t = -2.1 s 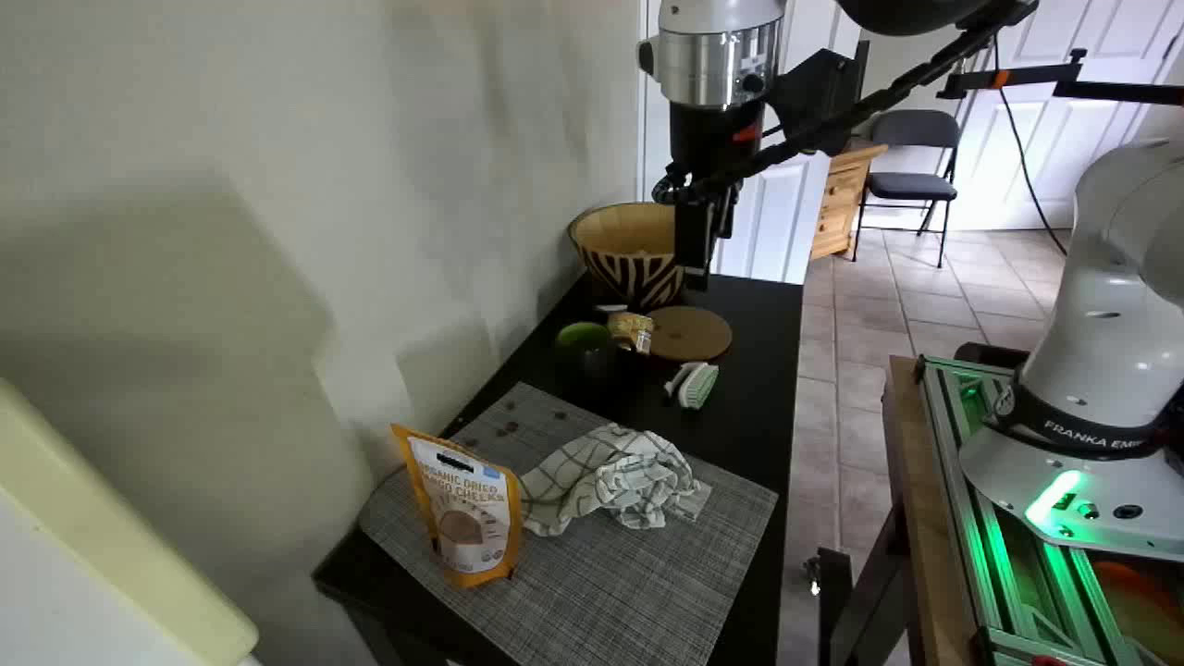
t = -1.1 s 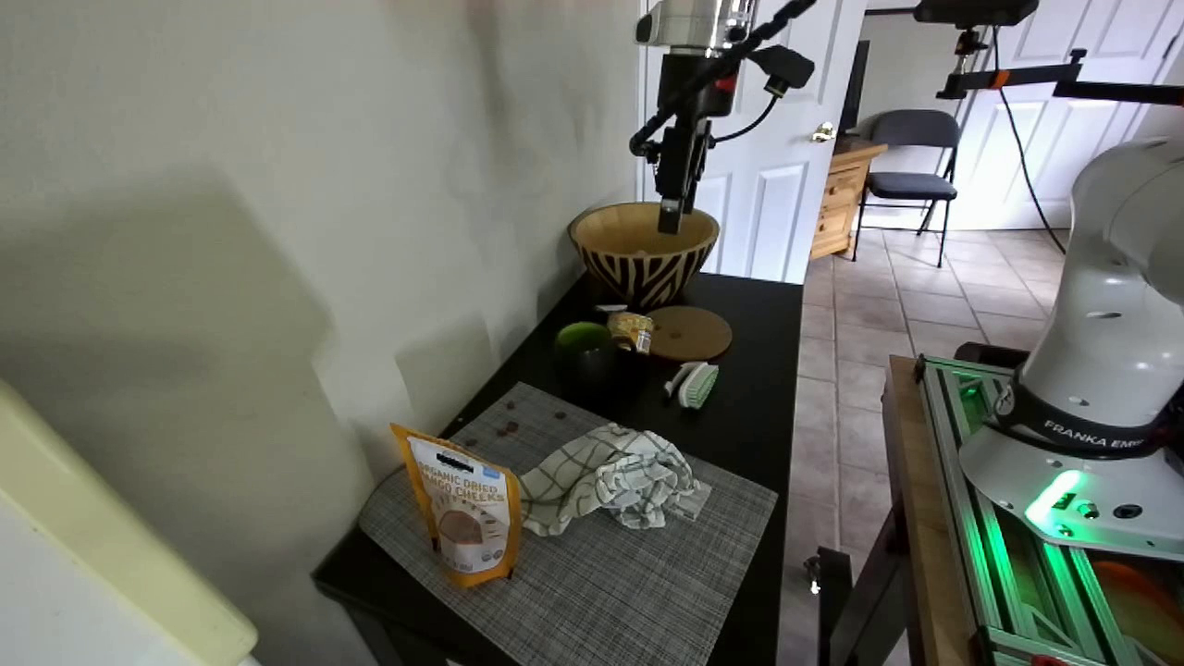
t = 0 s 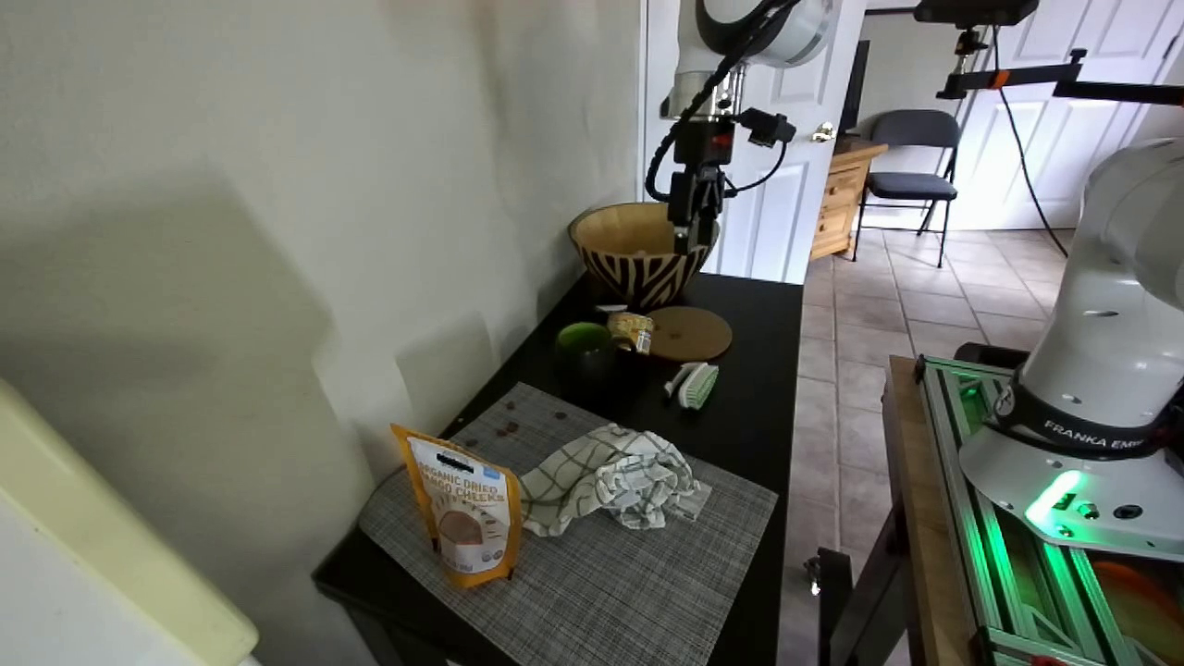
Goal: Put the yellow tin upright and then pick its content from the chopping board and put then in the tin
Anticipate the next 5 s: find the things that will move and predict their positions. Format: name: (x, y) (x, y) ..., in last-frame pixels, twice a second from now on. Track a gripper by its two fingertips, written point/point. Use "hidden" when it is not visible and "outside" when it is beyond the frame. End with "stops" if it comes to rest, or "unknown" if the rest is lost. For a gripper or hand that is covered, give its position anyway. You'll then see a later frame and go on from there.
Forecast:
gripper: (704, 246)/(685, 256) (686, 266)/(660, 276) (676, 289)/(649, 299) (670, 289)/(644, 298) (645, 283)/(615, 289) (639, 297)/(606, 300) (633, 313)/(615, 315) (633, 320)/(621, 322) (638, 326)/(620, 328) (630, 328)/(628, 329) (687, 308)/(668, 319)

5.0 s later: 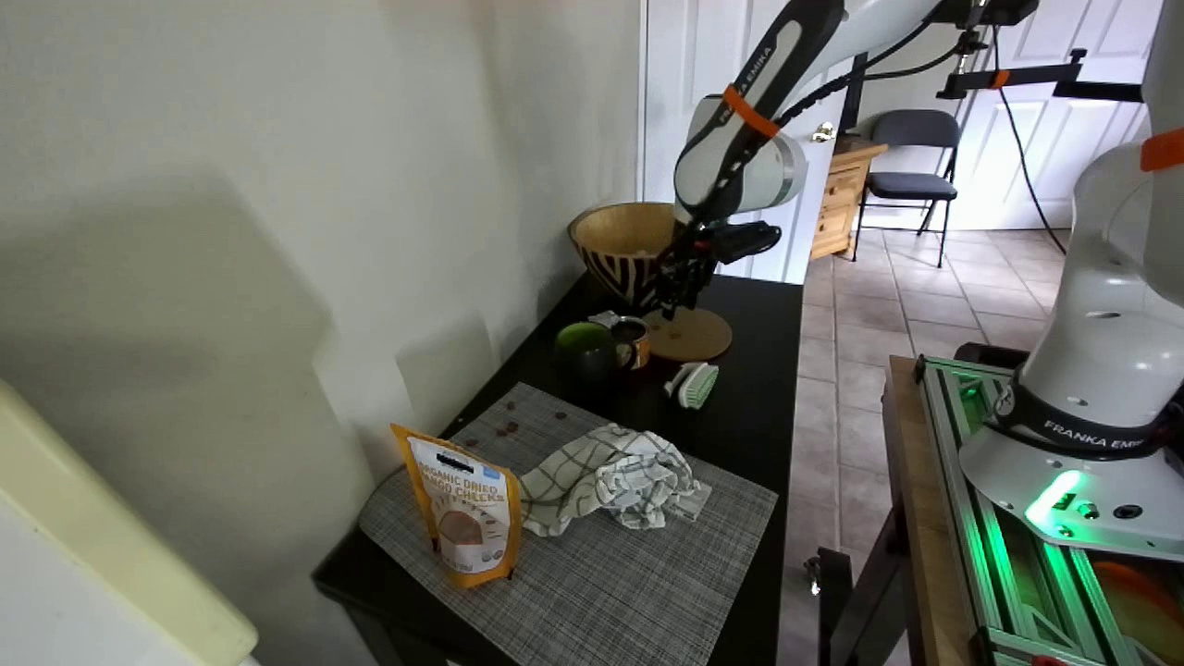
gripper: (687, 308)/(668, 319) (700, 285)/(672, 308) (703, 286)/(671, 309) (703, 297)/(671, 314) (704, 316)/(677, 329) (688, 329)/(668, 338) (682, 329)/(664, 337) (679, 329)/(662, 337) stops

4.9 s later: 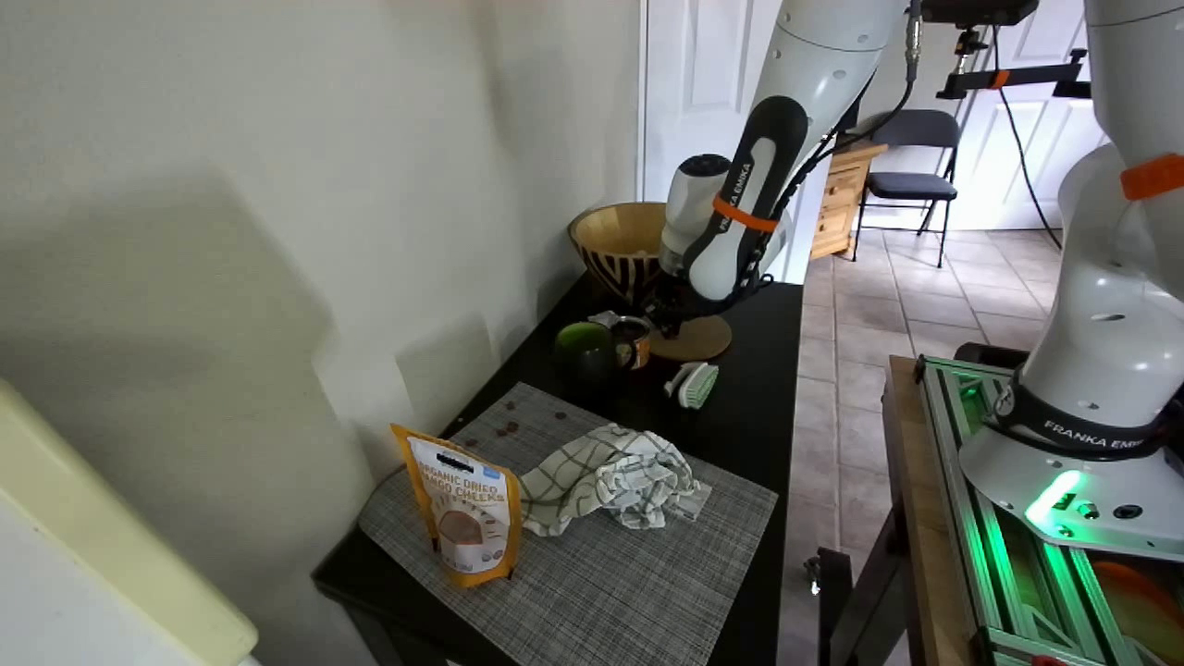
gripper: (673, 333)/(665, 336) (672, 332)/(667, 334) (666, 313)/(661, 315) (644, 302)/(639, 304) (632, 315)/(628, 317) (638, 311)/(622, 319) (659, 293)/(623, 309) (678, 291)/(644, 306) (687, 296)/(657, 310) (690, 294)/(652, 311) (686, 308)/(653, 320)

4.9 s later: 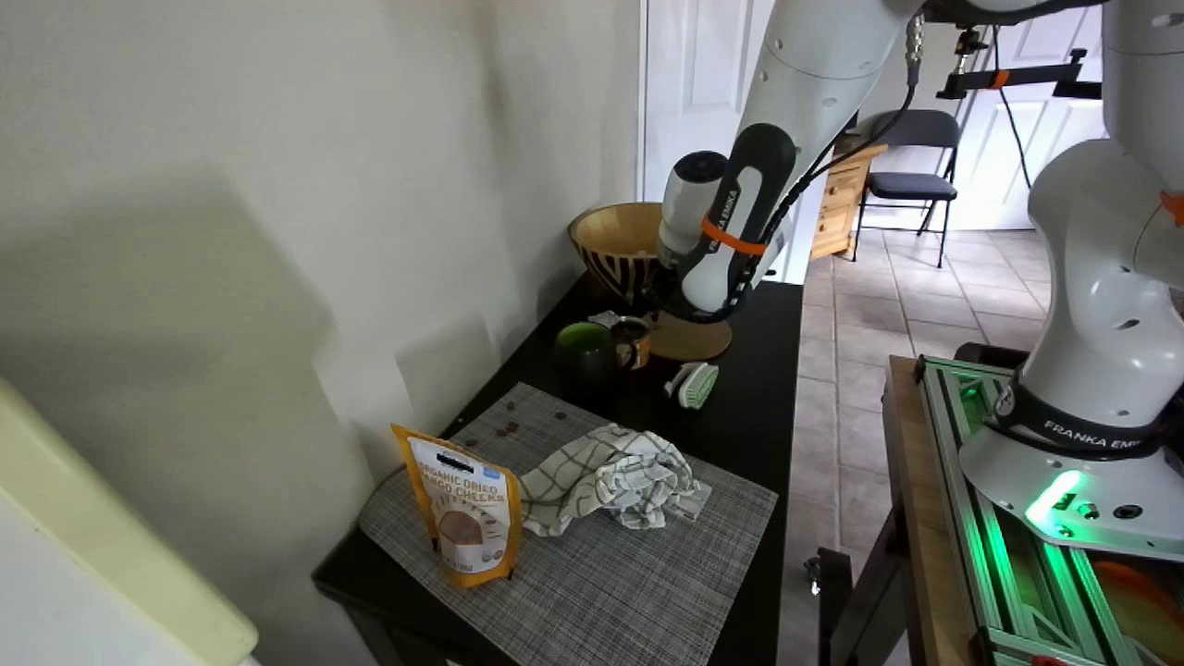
gripper: (686, 307)/(654, 319) (675, 311)/(647, 321) (666, 316)/(642, 325) (664, 318)/(641, 326) (666, 320)/(645, 327) (669, 319)/(647, 327) (662, 324)/(653, 327) (669, 321)/(649, 328) (662, 324)/(655, 327) (658, 323)/(653, 325) (655, 307)/(650, 309)

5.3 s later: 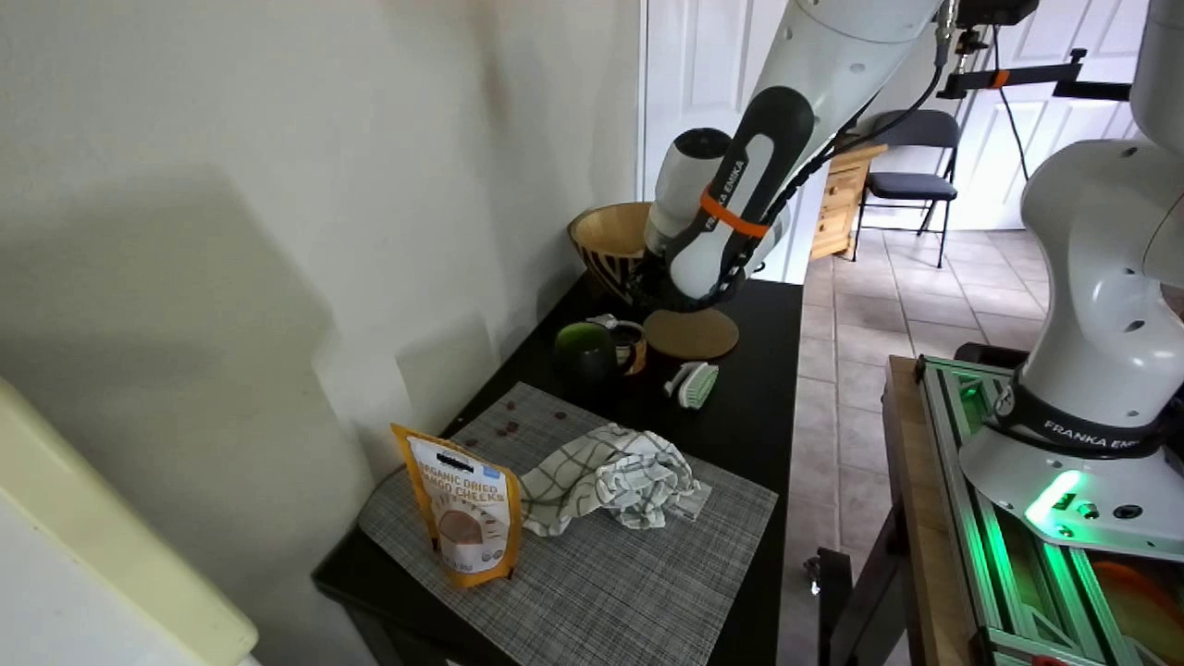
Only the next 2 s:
gripper: (653, 308)/(648, 310) (633, 317)/(628, 319) (640, 322)/(635, 324) (639, 320)/(631, 322) (650, 314)/(621, 325)

